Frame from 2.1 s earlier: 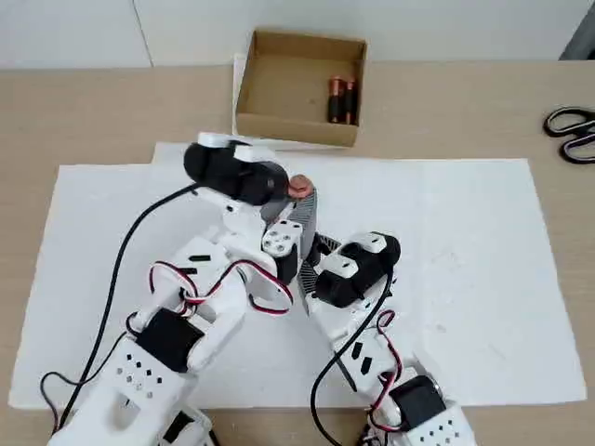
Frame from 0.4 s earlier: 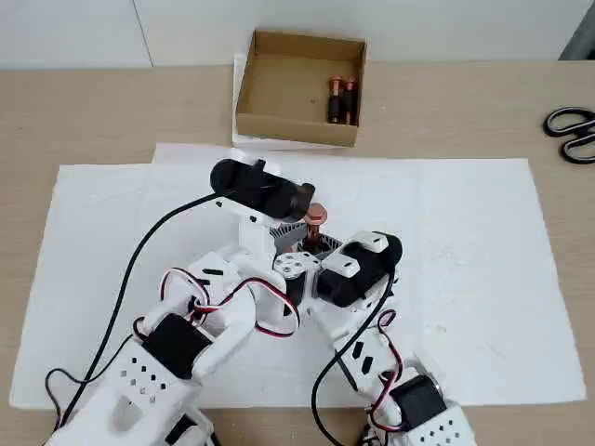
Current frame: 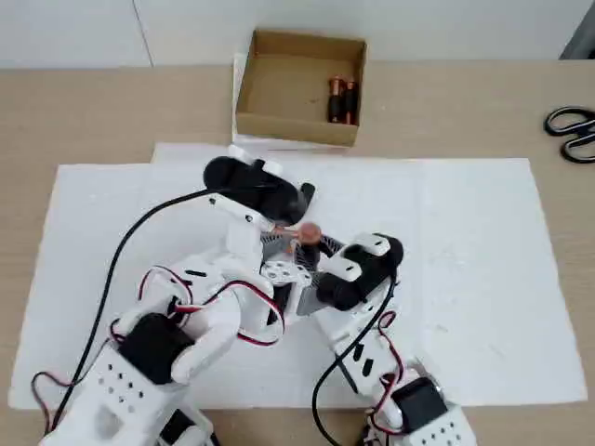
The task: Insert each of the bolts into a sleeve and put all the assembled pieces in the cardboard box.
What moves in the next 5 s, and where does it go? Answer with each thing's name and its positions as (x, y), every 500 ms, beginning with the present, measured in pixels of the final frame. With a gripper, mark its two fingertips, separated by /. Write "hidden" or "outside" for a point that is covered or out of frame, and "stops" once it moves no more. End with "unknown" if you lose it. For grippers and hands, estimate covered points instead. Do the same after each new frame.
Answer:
copper bolt: (311, 246) (311, 249) (363, 241) (382, 168) (369, 95) hidden hidden hidden (308, 97) stops
black sleeve: (311, 252) (312, 254) (363, 245) (384, 172) (374, 98) hidden hidden hidden (309, 103) stops
left gripper: (292, 237)/(336, 286) (251, 210)/(303, 249) (90, 223)/(171, 216) (93, 241)/(177, 239) (94, 245)/(179, 243) (95, 246)/(180, 245) stops
right gripper: (303, 258)/(323, 237) (299, 257)/(321, 237) (351, 236)/(375, 232) (371, 166)/(394, 164) (335, 97)/(357, 93) (297, 95)/(318, 92) (297, 101)/(319, 98) (296, 62)/(347, 48) (315, 90)/(366, 78) (318, 130)/(368, 127) (296, 158)/(344, 155)

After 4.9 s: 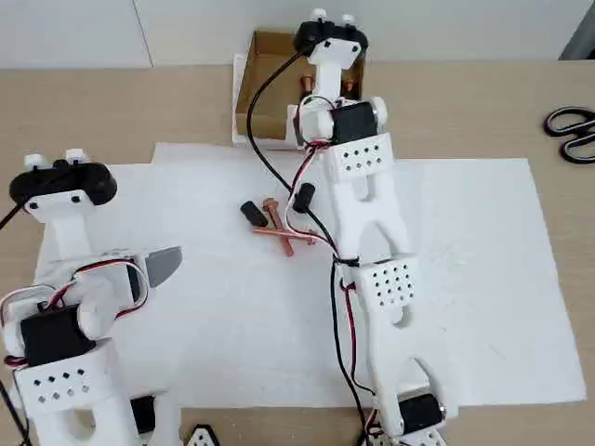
black sleeve: (304, 198) hidden hidden hidden hidden (302, 200) (319, 210) (341, 222) (363, 234) (368, 230) (369, 224)
right gripper: (297, 154)/(346, 151) (292, 172)/(337, 167) (287, 190)/(328, 183) (286, 196)/(322, 190) (289, 195)/(318, 192) (292, 194)/(314, 193) (310, 202)/(331, 202) (331, 214)/(352, 213) (352, 225)/(374, 224) (357, 223)/(379, 222) (359, 219)/(382, 216)

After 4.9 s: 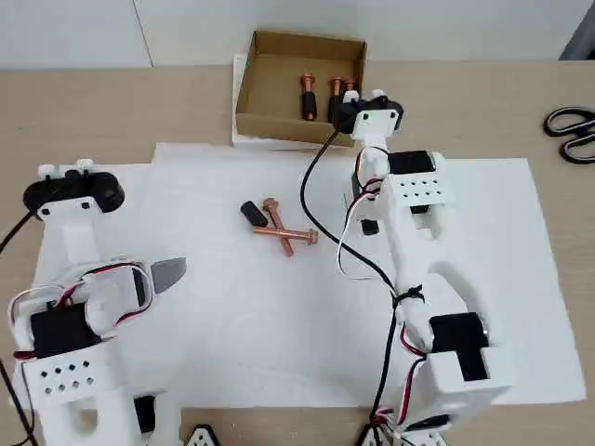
black sleeve: (369, 223) (371, 227) (373, 251) (374, 250) (375, 251) (375, 251) (376, 251) (383, 249) (397, 206) (414, 203) (412, 203)
left gripper: (100, 256)/(185, 257) (100, 256)/(185, 257) (100, 256)/(185, 257) (100, 256)/(185, 257) (100, 256)/(185, 257) (100, 256)/(185, 257) (100, 256)/(185, 257) (100, 256)/(185, 257) (160, 228)/(232, 240) (218, 192)/(254, 228) (263, 200)/(284, 239)
right gripper: (359, 219)/(380, 216) (358, 217)/(390, 216) (353, 215)/(415, 210) (359, 232)/(410, 222) (362, 243)/(404, 230) (364, 253)/(399, 237) (367, 259)/(393, 242) (376, 256)/(393, 242) (387, 210)/(407, 200) (403, 205)/(424, 199) (401, 205)/(422, 199)

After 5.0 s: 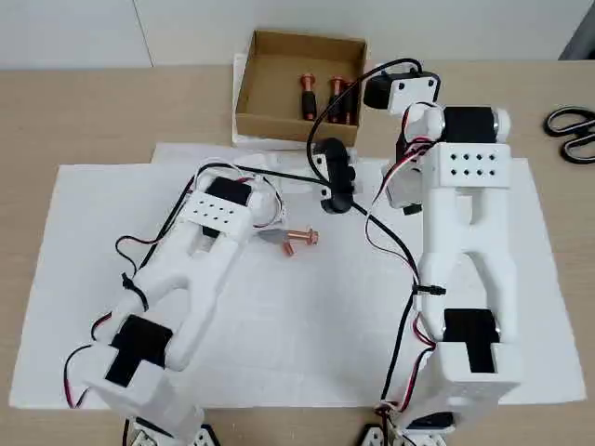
copper bolt: (285, 234) (288, 215) (287, 214) (286, 214) (286, 215) (286, 212) stops
left gripper: (263, 200)/(284, 239) (276, 200)/(285, 230) (282, 208)/(286, 229) (288, 210)/(290, 227) (291, 209)/(293, 225) (291, 201)/(297, 216) (289, 195)/(298, 211) (291, 196)/(301, 212) (292, 196)/(304, 212) stops
right gripper: (401, 205)/(422, 199) (398, 205)/(419, 199) (398, 205)/(419, 199) (398, 205)/(419, 199) (400, 205)/(422, 199) (400, 205)/(422, 199) (402, 204)/(424, 198) (419, 200)/(441, 196) (436, 195)/(459, 194) (446, 192)/(470, 192) (446, 192)/(470, 192)

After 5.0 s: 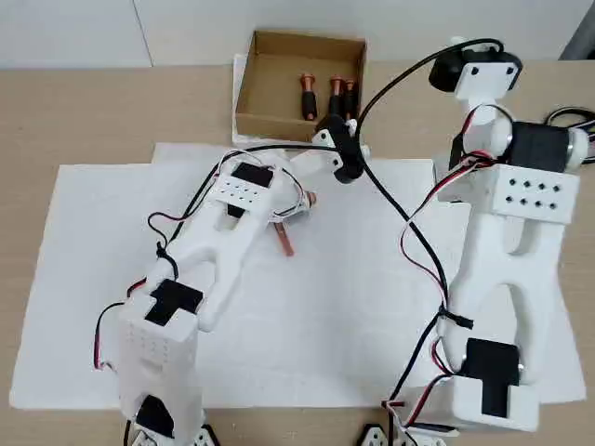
copper bolt: (286, 209) (284, 202) (290, 195) hidden (293, 191) (293, 191) (293, 191) (292, 190) (292, 190) hidden hidden
left gripper: (293, 197)/(306, 215) (293, 192)/(301, 205) (297, 185)/(305, 198) (297, 178)/(305, 191) (287, 171)/(300, 189) (299, 168)/(321, 186) (299, 167)/(320, 185) (301, 172)/(318, 184) (304, 174)/(319, 186) (302, 177)/(311, 189) (272, 169)/(284, 177)
right gripper: (446, 192)/(470, 192) (446, 192)/(470, 192) (446, 192)/(470, 192) (446, 192)/(470, 192) (446, 192)/(470, 192) (489, 199)/(512, 201) (500, 198)/(523, 200) stops

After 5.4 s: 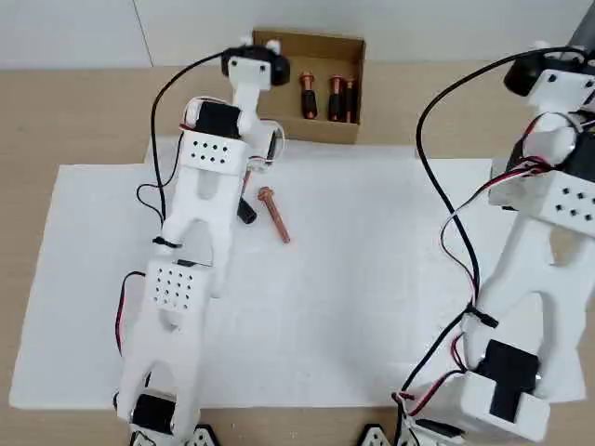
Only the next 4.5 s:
black sleeve: (511, 201) hidden hidden hidden hidden hidden hidden (395, 151) (382, 177) (377, 203)
copper bolt: (248, 172) (226, 210) (209, 245) (201, 259) (201, 260) (202, 261) (202, 250) (187, 217) (179, 187) (160, 236)
left gripper: (247, 163)/(262, 168) (225, 194)/(241, 200) (206, 233)/(220, 238) (197, 248)/(210, 254) (197, 249)/(210, 254) (198, 249)/(211, 255) (198, 237)/(212, 242) (181, 200)/(199, 204) (170, 174)/(192, 177) (152, 218)/(171, 221)
right gripper: (500, 198)/(523, 200) (471, 191)/(495, 192) (418, 188)/(441, 186) (397, 187)/(420, 184) (397, 187)/(420, 184) (397, 187)/(420, 184) (397, 187)/(420, 184) (388, 171)/(413, 164) (368, 186)/(395, 175) (364, 209)/(390, 199)

